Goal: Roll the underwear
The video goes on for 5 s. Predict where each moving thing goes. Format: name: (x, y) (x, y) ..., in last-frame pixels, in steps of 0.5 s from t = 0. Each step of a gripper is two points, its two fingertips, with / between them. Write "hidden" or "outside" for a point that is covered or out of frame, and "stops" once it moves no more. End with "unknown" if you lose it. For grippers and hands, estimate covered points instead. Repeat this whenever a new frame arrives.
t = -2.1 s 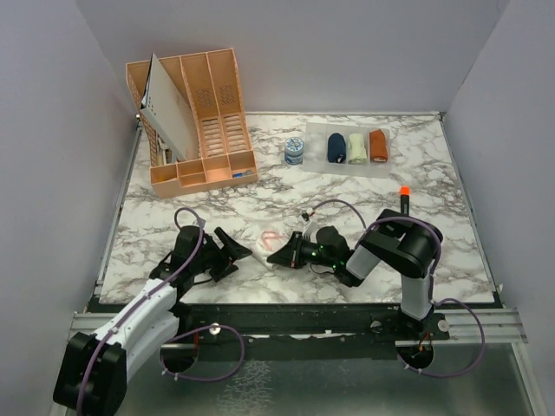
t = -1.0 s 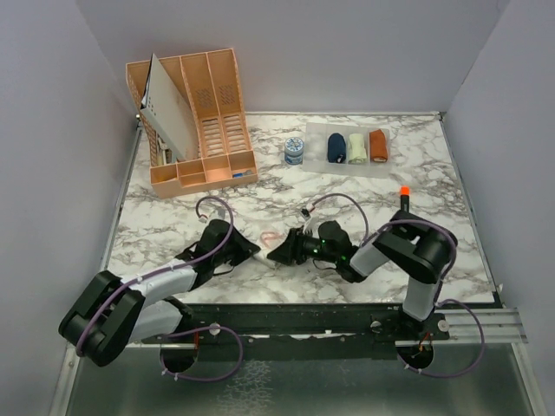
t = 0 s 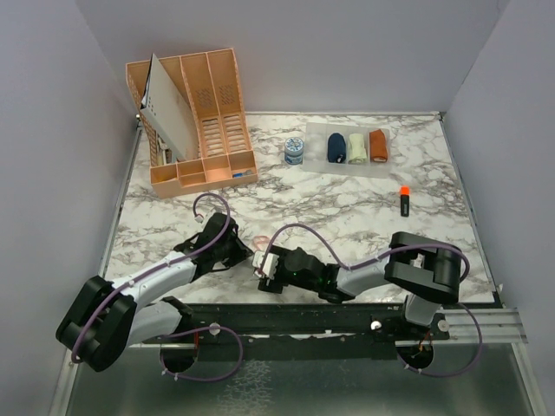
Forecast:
white underwear with pink trim: (261, 250) (262, 251) (263, 254) (268, 256) (271, 254) (272, 253) (272, 252) (271, 253) (279, 255) (286, 257) (282, 255)
robot's left gripper: (249, 254)/(251, 252) (249, 254)/(251, 252) (244, 250)/(255, 242) (250, 257)/(262, 248) (260, 254)/(266, 249) (263, 253)/(269, 249) (263, 253)/(269, 249) (252, 256)/(263, 248) (251, 254)/(264, 245) (266, 252)/(281, 243) (280, 240)/(282, 239)
robot's right gripper: (260, 276)/(265, 253) (264, 263)/(265, 259) (267, 266)/(268, 264) (271, 262)/(272, 262) (269, 262)/(273, 260) (274, 251)/(284, 234) (271, 273)/(275, 252) (274, 259)/(275, 257) (278, 258)/(279, 257) (287, 252)/(288, 253) (286, 251)/(290, 252)

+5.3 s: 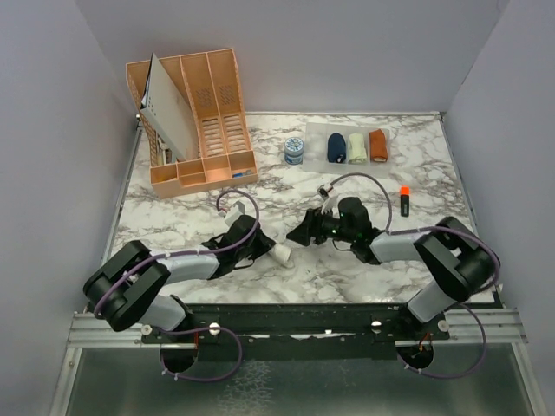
white underwear with pink trim: (279, 253) (273, 256) (269, 255) (270, 247) (284, 219) (303, 185) hidden hidden hidden (316, 146) (316, 146)
robot's left gripper: (270, 244)/(272, 242) (262, 248)/(264, 247) (257, 251)/(266, 246) (237, 247)/(252, 237) (225, 243)/(240, 231) (230, 247)/(245, 236) (234, 245)/(249, 236) (234, 245)/(249, 236) (232, 247)/(247, 237) (233, 247)/(248, 238) (207, 220)/(232, 206)
robot's right gripper: (287, 236)/(298, 232) (269, 263)/(277, 244) (269, 263)/(272, 254) (274, 265)/(276, 259) (293, 230)/(297, 227) (322, 162)/(328, 162) (317, 138)/(322, 137) (317, 143)/(322, 143) (312, 145)/(325, 143) (307, 143)/(326, 141) (333, 135)/(364, 135)

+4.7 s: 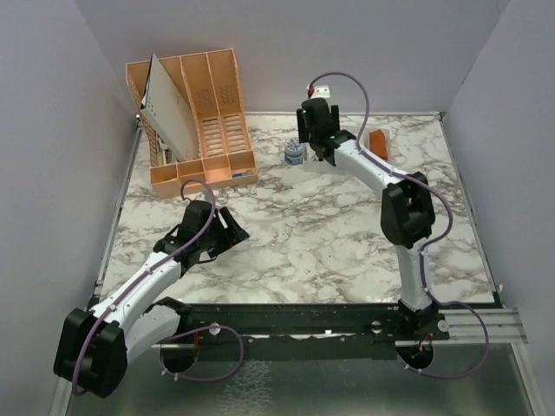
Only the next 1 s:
robot's left gripper: (230, 244)/(247, 234) (196, 194)/(225, 183) (172, 185)/(203, 173)
robot's right gripper: (309, 131)/(330, 129) (363, 150)/(393, 155) (355, 166)/(384, 167)

